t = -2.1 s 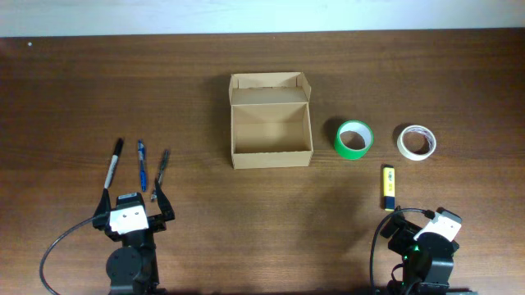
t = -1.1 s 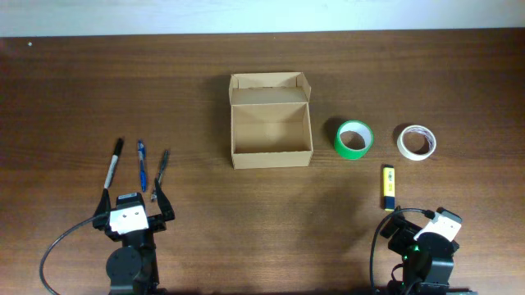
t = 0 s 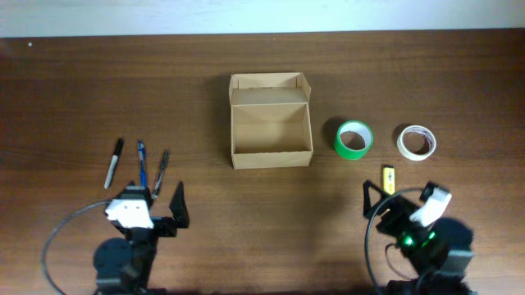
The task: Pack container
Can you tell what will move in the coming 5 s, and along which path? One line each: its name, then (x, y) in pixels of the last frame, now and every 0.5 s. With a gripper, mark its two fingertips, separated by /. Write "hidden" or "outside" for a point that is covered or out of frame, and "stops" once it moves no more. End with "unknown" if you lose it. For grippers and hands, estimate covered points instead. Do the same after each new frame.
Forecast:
green tape roll: (354, 140) (354, 140) (354, 140) (354, 140) (355, 140) (356, 117) (300, 103) (260, 119) (255, 127) (254, 131) (253, 133)
robot's left gripper: (135, 182)/(179, 182) (108, 145)/(155, 138) (129, 155)/(168, 148) stops
robot's right gripper: (368, 183)/(394, 195) (393, 103)/(435, 116) (372, 126)/(406, 140) (361, 131)/(393, 138) (370, 143)/(375, 144) (376, 136)/(376, 137) (315, 92)/(316, 92) (270, 109)/(270, 108) (267, 119)/(268, 119) (269, 128)/(275, 122) (354, 57)/(379, 49)

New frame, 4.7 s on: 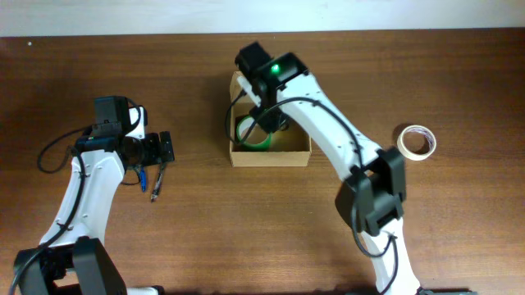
white tape roll: (417, 143) (417, 143) (417, 143) (397, 131) (364, 111) (331, 91) (300, 94) (270, 114) (257, 122) (255, 124) (253, 126)
robot's right gripper: (274, 121)/(283, 113) (453, 69)/(481, 72) (433, 141)/(450, 152) (421, 149)/(436, 159) (424, 159)/(424, 160) (392, 70)/(393, 70) (278, 113)/(279, 113) (274, 113)/(274, 113) (270, 114)/(270, 114) (263, 120)/(271, 114) (292, 87)/(311, 74)

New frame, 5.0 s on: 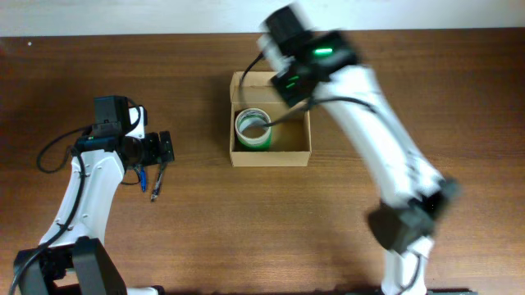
yellow highlighter: hidden hidden (389, 188) (389, 188) (389, 188) (391, 188) (385, 173) (314, 142) (262, 121) hidden hidden
robot's right gripper: (292, 87)/(311, 74) (421, 134)/(460, 132) (376, 174)/(403, 169) (380, 180)/(403, 182) (380, 184)/(403, 187) (383, 189)/(401, 192) (386, 185)/(388, 185) (320, 95)/(322, 94) (265, 133)/(266, 131) (273, 145)/(273, 143) (274, 153)/(275, 146)

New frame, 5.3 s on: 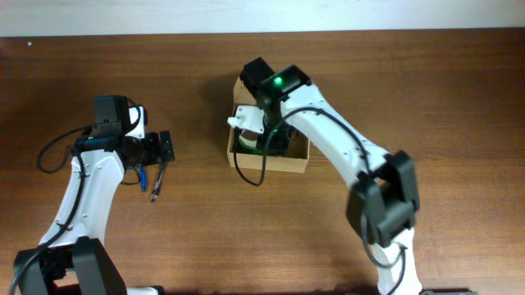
black-capped marker: hidden hidden hidden (114, 163) (114, 163) (114, 163) (114, 163) (114, 163) (116, 163) (115, 150) (132, 129)
robot's left gripper: (131, 156)/(169, 149) (131, 154)/(169, 147) (91, 129)/(138, 124) (57, 131)/(104, 128) (101, 162)/(127, 161) (104, 163)/(124, 163) (99, 166)/(119, 166) (101, 166)/(121, 165) (117, 168)/(131, 169) (122, 168)/(123, 168) (102, 76)/(103, 76)
robot's right gripper: (271, 152)/(276, 132) (362, 63)/(401, 46) (445, 74)/(486, 87) (440, 77)/(480, 90) stops

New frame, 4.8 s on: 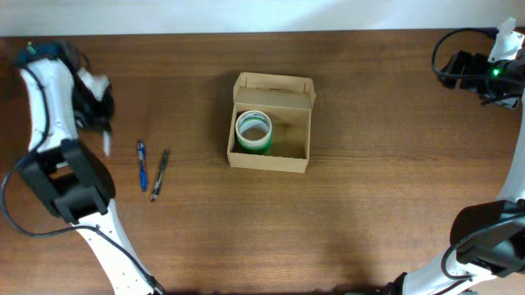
black-capped marker: (107, 129) (171, 127) (236, 125) (258, 136) (269, 147) (269, 150) stops
robot's left gripper: (107, 123)/(108, 123) (133, 49)/(134, 49) (246, 112)/(246, 112) (262, 138)/(262, 138) (268, 148)/(268, 151) (261, 121)/(264, 134) (135, 83)/(164, 92) (126, 156)/(148, 150) (127, 163)/(146, 158) (132, 171)/(149, 166) (135, 171)/(145, 169)

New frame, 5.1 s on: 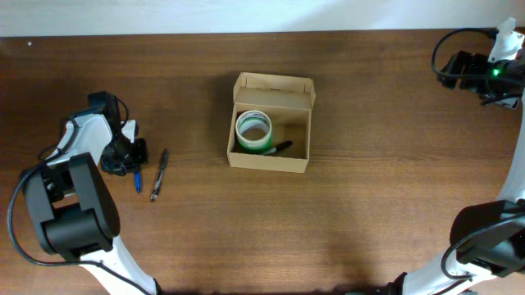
blue pen: (136, 167) (157, 116) (179, 66) (217, 100) (255, 134) (271, 149) (273, 153) stops
dark grey pen: (160, 175) (160, 175) (160, 175) hidden hidden hidden (160, 175) (160, 175) (160, 175) (159, 175) (147, 148)
robot's left gripper: (138, 171)/(140, 170) (129, 128)/(129, 128) (194, 65)/(194, 65) (270, 128)/(270, 128) (269, 148)/(269, 148) (267, 137)/(266, 152) (171, 39)/(198, 64) (131, 145)/(159, 146) (146, 163)/(166, 168) (147, 168)/(166, 175) (155, 157)/(155, 157)

